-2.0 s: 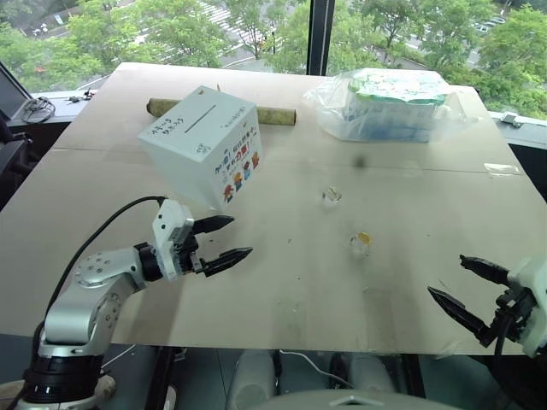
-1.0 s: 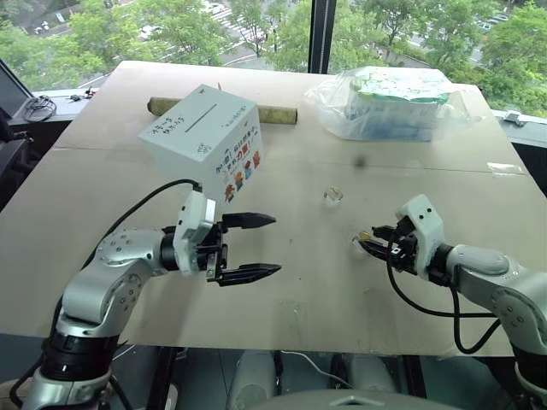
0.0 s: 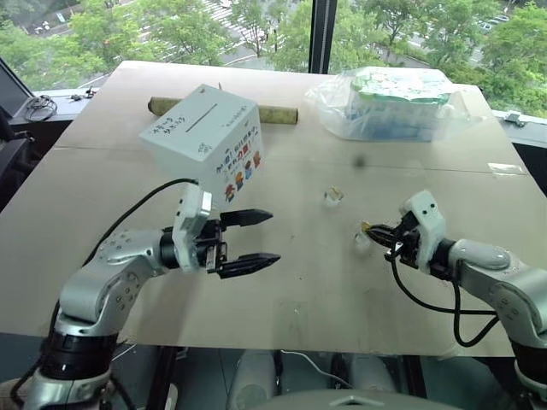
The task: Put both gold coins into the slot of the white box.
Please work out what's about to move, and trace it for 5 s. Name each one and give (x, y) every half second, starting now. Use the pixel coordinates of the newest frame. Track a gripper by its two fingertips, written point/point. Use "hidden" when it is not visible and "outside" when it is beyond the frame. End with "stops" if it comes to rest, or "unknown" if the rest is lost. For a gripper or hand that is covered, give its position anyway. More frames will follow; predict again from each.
gold coin: (366, 227) (338, 203) (326, 207) (319, 206) (320, 200) (288, 168) (238, 137) (199, 115) hidden hidden hidden
left gripper: (273, 215)/(280, 256) (303, 196)/(307, 221) (317, 198)/(318, 208) (319, 199)/(320, 207) (318, 196)/(320, 201) (285, 165)/(288, 168) (236, 135)/(239, 139) (197, 115)/(201, 118) (195, 114)/(205, 120) (261, 185)/(270, 203) (259, 207)/(267, 226)
right gripper: (368, 227)/(365, 231) (341, 203)/(339, 209) (329, 205)/(326, 212) (322, 203)/(319, 211) (323, 199)/(317, 214) (342, 180)/(328, 223) (368, 150)/(349, 203) (391, 129)/(368, 189) (392, 135)/(368, 193) (355, 177)/(336, 201) (346, 180)/(337, 190)

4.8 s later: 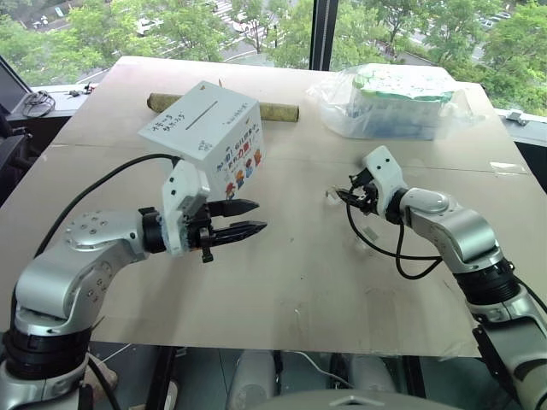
right gripper: (350, 178)/(336, 191) (341, 184)/(338, 189) (344, 180)/(335, 189) (334, 181)/(329, 187) (332, 183)/(327, 191) (324, 191)/(319, 198) (316, 199)/(312, 205) (318, 198)/(313, 204) (328, 188)/(319, 196) (337, 177)/(325, 187) (339, 181)/(331, 189)

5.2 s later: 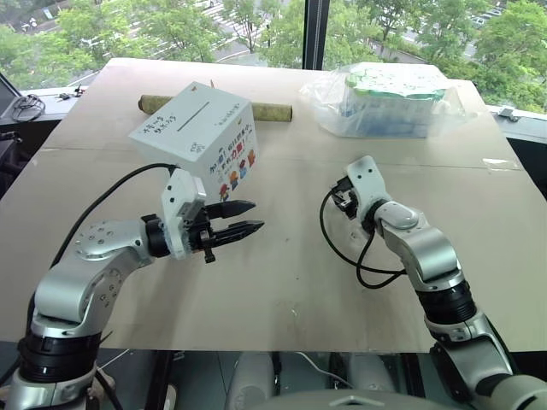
gold coin: hidden hidden hidden (335, 159) (308, 157) (305, 162) (304, 167) (300, 174) (301, 174) (285, 151) (210, 115)
left gripper: (256, 205)/(264, 223) (255, 206)/(263, 224) (259, 197)/(268, 214) (269, 183)/(277, 195) (291, 166)/(295, 171) (299, 168)/(304, 179) (300, 170)/(303, 177) (302, 178)/(305, 184) (303, 179)/(306, 184) (287, 156)/(291, 160) (212, 120)/(216, 124)
right gripper: (338, 182)/(331, 190) (336, 186)/(332, 190) (341, 174)/(337, 178) (337, 156)/(333, 161) (312, 152)/(307, 158) (311, 156)/(306, 163) (309, 161)/(303, 169) (305, 168)/(300, 176) (306, 168)/(302, 176) (322, 150)/(309, 188) (354, 140)/(335, 185)

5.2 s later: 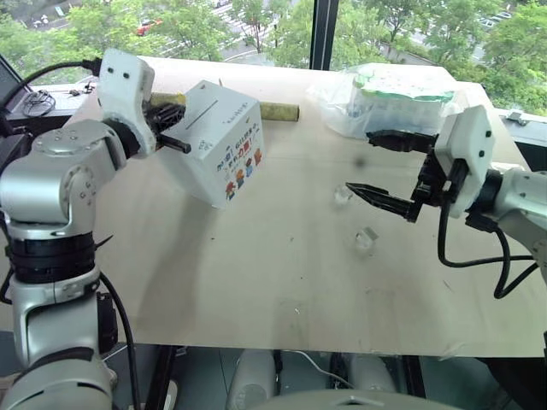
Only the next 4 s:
gold coin: (179, 101) (192, 110) (197, 111) (197, 111) (196, 111) (193, 110) (193, 111) hidden hidden
left gripper: (182, 106)/(185, 109) (193, 115)/(196, 118) (197, 116)/(201, 119) (197, 116)/(201, 119) (197, 115)/(200, 118) (195, 115)/(198, 118) (195, 116)/(199, 119) (189, 115)/(204, 122) (198, 115)/(220, 122)

